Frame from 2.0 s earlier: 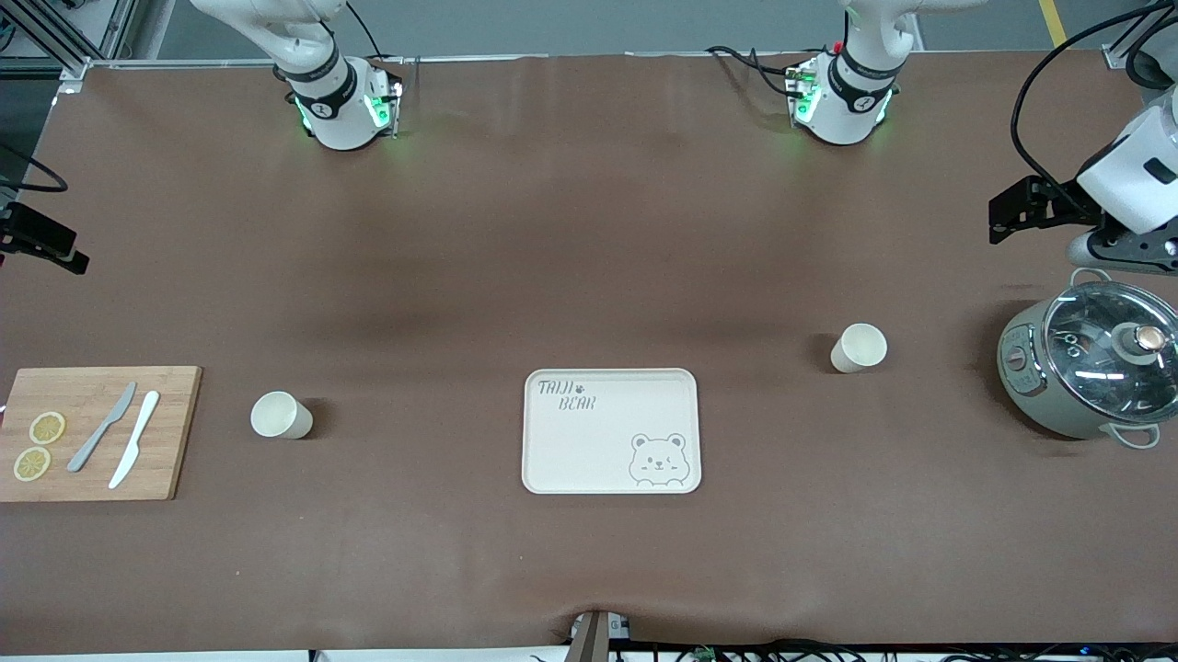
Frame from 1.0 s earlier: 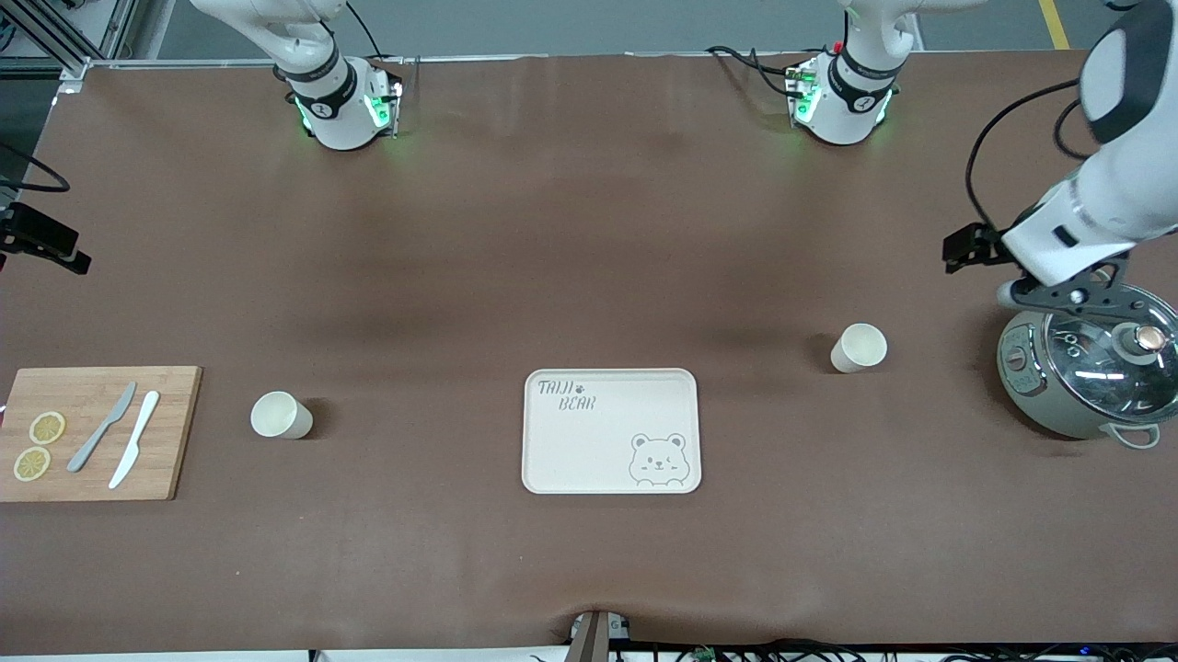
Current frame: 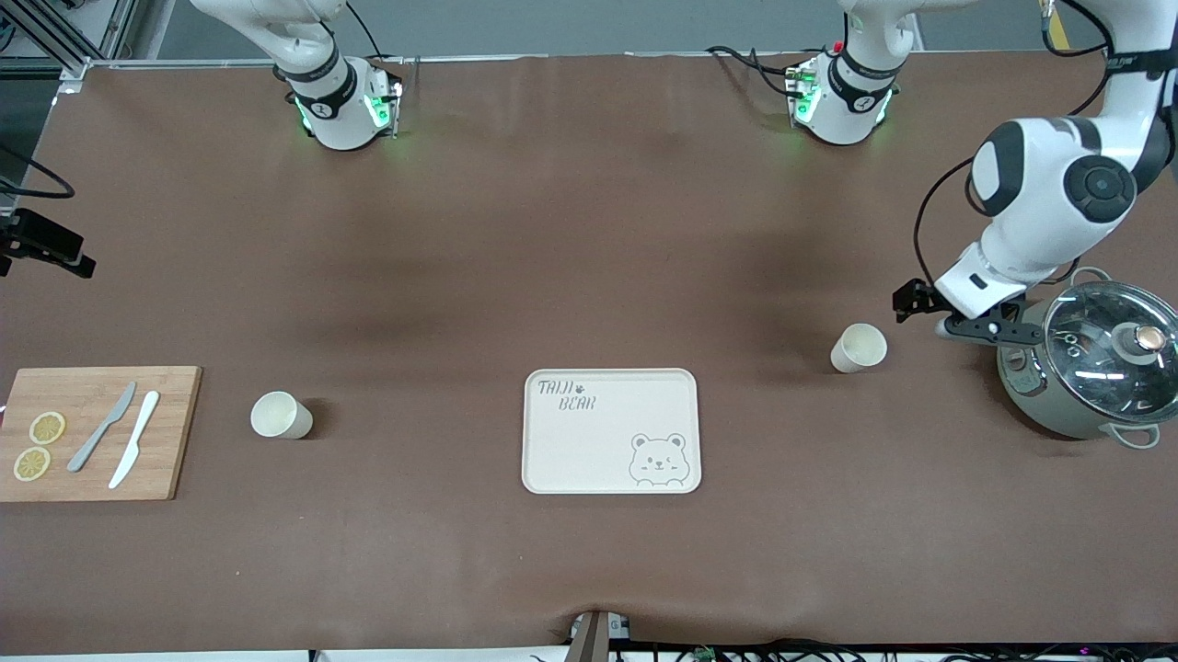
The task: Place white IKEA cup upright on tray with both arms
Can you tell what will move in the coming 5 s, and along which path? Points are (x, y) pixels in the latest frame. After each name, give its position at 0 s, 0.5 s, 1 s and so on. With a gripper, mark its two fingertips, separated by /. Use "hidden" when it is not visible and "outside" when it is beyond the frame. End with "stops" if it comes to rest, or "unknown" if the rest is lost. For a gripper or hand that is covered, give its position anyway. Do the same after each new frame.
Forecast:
white cup: (858, 348) (858, 348) (858, 348) (858, 348) (858, 348) (858, 347) (856, 346) (842, 353) (785, 348) (719, 359) (676, 367)
robot's left gripper: (902, 318)/(957, 325) (870, 344)/(922, 352) (862, 350)/(912, 358) (854, 353)/(903, 361) (852, 349)/(900, 356) (860, 350)/(884, 353) (871, 356)/(873, 356) (852, 360)/(854, 360) (799, 351)/(801, 351) (728, 358)/(730, 357) (689, 369)/(691, 368)
robot's right gripper: (11, 269)/(89, 270) (13, 270)/(90, 271) (57, 312)/(132, 306) (121, 396)/(188, 379) (162, 442)/(221, 417) (181, 450)/(234, 422) (214, 444)/(263, 416) (223, 446)/(271, 418) (234, 451)/(280, 423) (247, 447)/(276, 429) (264, 440)/(267, 439)

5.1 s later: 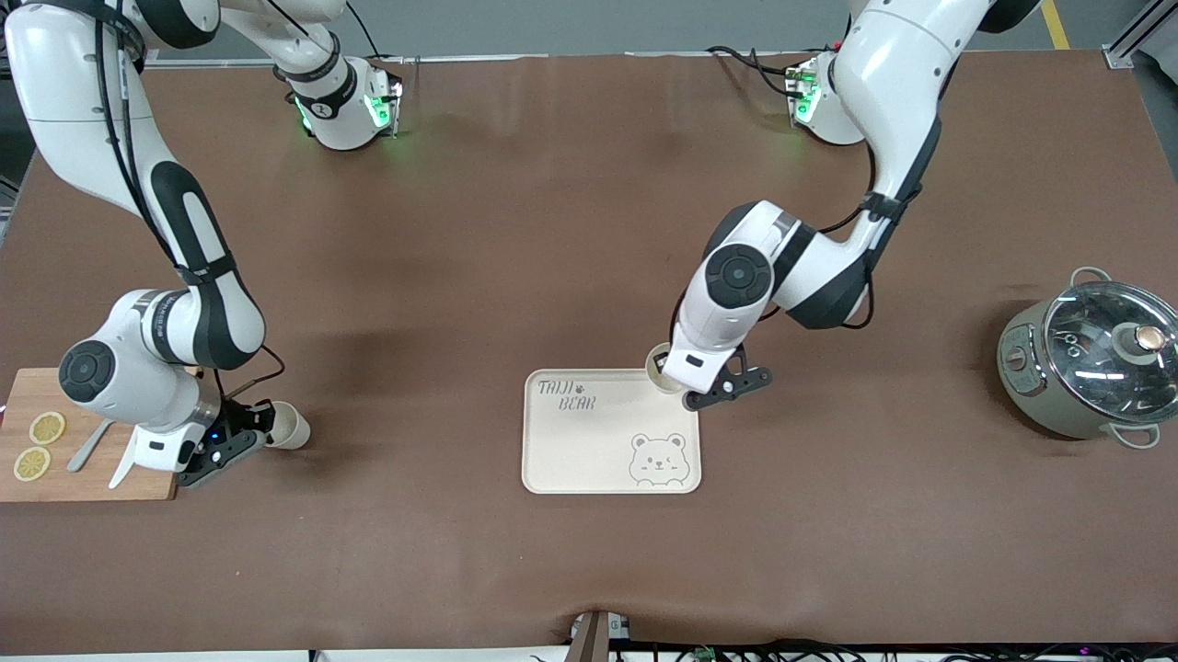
white cup: (280, 425) (292, 429) (346, 435) (460, 420) (517, 428) (546, 427) (550, 426) stops
white cup: (670, 368) (657, 372) (666, 389) (659, 404) stops
robot's left gripper: (685, 368)/(687, 368) (672, 370)/(674, 369) (680, 388)/(682, 387) (671, 406)/(673, 405) (672, 408)/(674, 407) (671, 407)/(673, 407) (669, 408)/(675, 405) (654, 415)/(694, 401) (678, 415)/(727, 394) (759, 426)/(813, 409) (858, 436)/(913, 419)
robot's right gripper: (264, 440)/(267, 439) (276, 443)/(278, 442) (325, 445)/(327, 444) (444, 423)/(447, 423) (503, 429)/(505, 430) (531, 427)/(534, 427) (538, 427)/(540, 427) (526, 426)/(550, 430) (502, 426)/(553, 433) (420, 370)/(483, 375) (195, 276)/(268, 276)

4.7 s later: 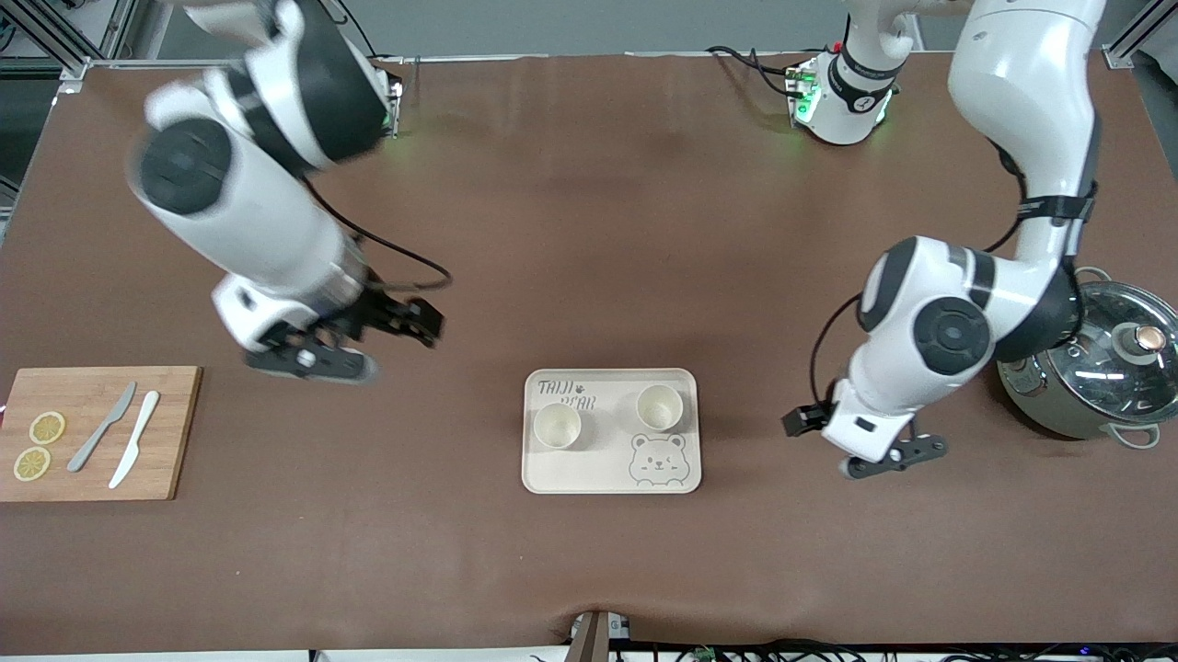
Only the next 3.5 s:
robot's left gripper: (798, 430)/(853, 415) (886, 436)/(943, 419) (954, 405)/(1020, 397) (976, 344)/(1049, 339) (987, 284)/(1064, 285) (980, 268)/(1056, 276) (1003, 265)/(1080, 271) (1002, 264)/(1079, 270)
robot's right gripper: (361, 332)/(428, 337) (103, 268)/(175, 270) (68, 279)/(142, 283) (53, 285)/(131, 281) (47, 283)/(125, 285) stops

